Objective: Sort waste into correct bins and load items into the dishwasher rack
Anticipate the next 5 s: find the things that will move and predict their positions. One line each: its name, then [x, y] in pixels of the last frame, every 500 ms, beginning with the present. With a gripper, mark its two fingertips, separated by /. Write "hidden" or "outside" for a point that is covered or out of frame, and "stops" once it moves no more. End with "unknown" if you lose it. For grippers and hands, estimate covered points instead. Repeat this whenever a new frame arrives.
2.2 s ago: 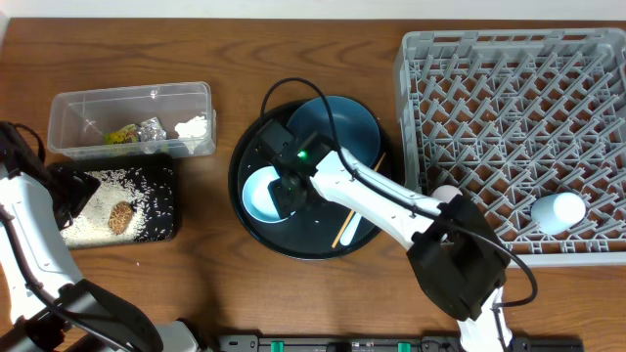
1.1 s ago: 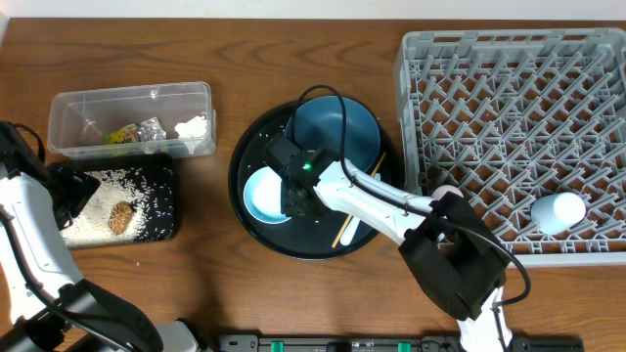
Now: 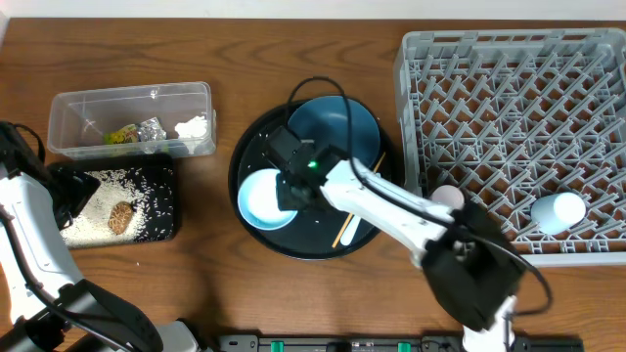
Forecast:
small light blue bowl: [268, 198] [412, 162] [557, 125] [612, 106] [608, 99] hidden hidden hidden hidden hidden hidden
robot's right gripper: [296, 196]/[296, 196] [372, 148]/[372, 148] [602, 131]/[602, 131] outside outside outside outside outside outside outside outside

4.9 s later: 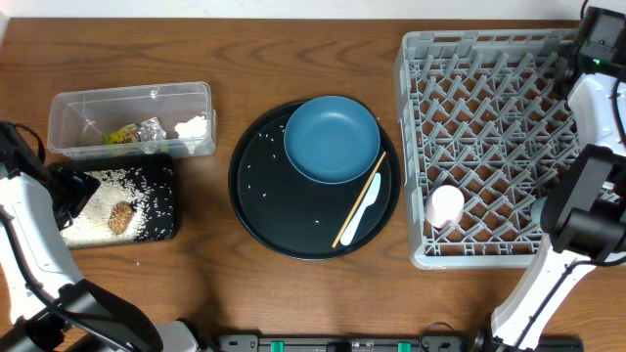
large dark blue bowl: [332, 139] [332, 139] [332, 139] [332, 139] [332, 139] [332, 139] [335, 139] [335, 139] [334, 138] [329, 133] [324, 128]
robot's right gripper: outside [608, 84]/outside [552, 83]/[590, 69] [518, 59]/[553, 56] [373, 87]/[394, 84] [343, 110]/[363, 103] [348, 123]/[364, 115] [346, 114]/[364, 105] [351, 111]/[367, 102] [353, 113]/[367, 105] [359, 111]/[359, 111]

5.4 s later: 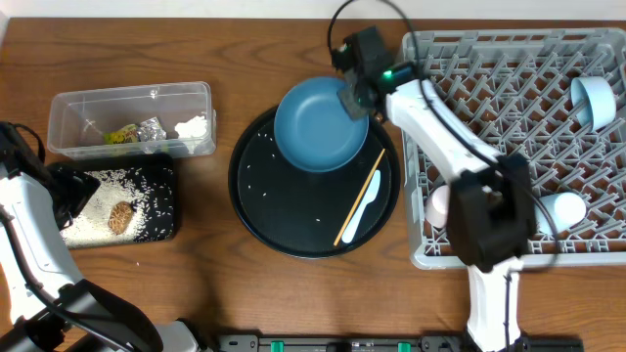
large dark blue bowl: [321, 124] [425, 91] [530, 57] [563, 58] [572, 60] [562, 73] [523, 72] [487, 82] [468, 90] stops
robot's right gripper: [360, 90]/[360, 90] [517, 14]/[517, 14] [598, 27]/[598, 27] [595, 37]/[595, 37] [598, 38]/[598, 38] [586, 48]/[586, 48] [517, 39]/[517, 39] [461, 55]/[491, 34] [427, 66]/[463, 53] [334, 142]/[366, 136] [338, 203]/[354, 205]

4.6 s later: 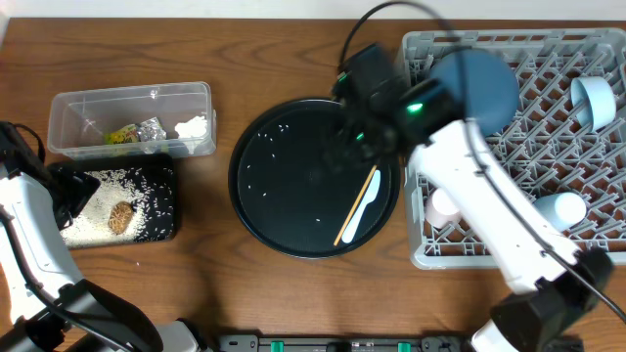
robot's right gripper: [322, 159]/[352, 155] [345, 208]/[353, 209] [354, 215]/[362, 218] [360, 214]/[367, 218] [360, 209]/[369, 215] stops

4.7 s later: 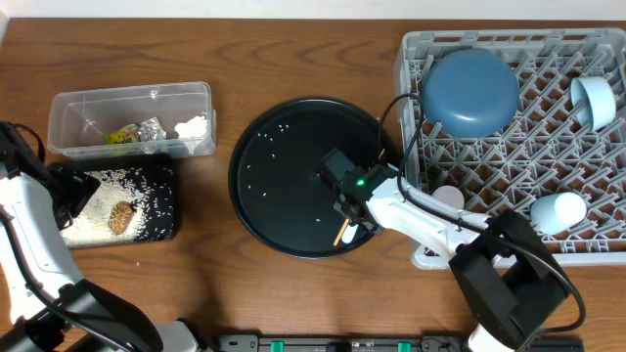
light blue plastic knife: [362, 206] [361, 205] [360, 204] [356, 195] [403, 171] [483, 145] [531, 134] [542, 133] [549, 132] [547, 130] [525, 152]
robot's right gripper: [360, 209]/[368, 214] [361, 211]/[368, 215] [363, 210]/[364, 210] [354, 195]/[354, 195] [391, 172]/[391, 172] [504, 153]/[504, 153] [542, 136]/[542, 136] [548, 139]/[548, 139] [550, 132]/[550, 132] [546, 131]/[546, 131] [534, 130]/[558, 129]

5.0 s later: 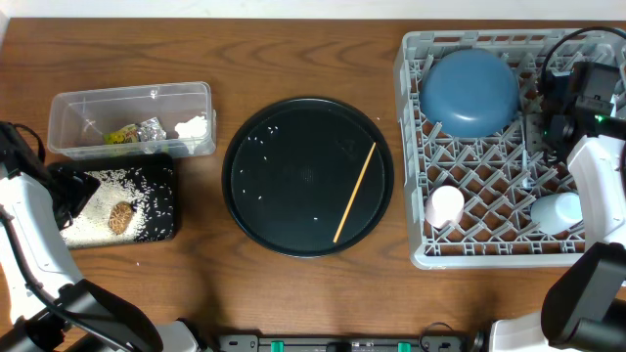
wooden chopstick: [354, 193] [354, 193] [354, 193] [354, 193] [353, 191] [352, 188] [356, 176] [365, 149] [431, 127] [529, 122] [540, 127]
robot's right gripper: [534, 130]/[558, 129] [478, 116]/[491, 116] [373, 168]/[378, 170] [357, 192]/[360, 194] [353, 193]/[356, 194] [349, 189]/[353, 190] [352, 189]/[352, 189] [348, 155]/[348, 155] [444, 119]/[444, 119] [544, 126]/[544, 126] [541, 125]/[541, 125]

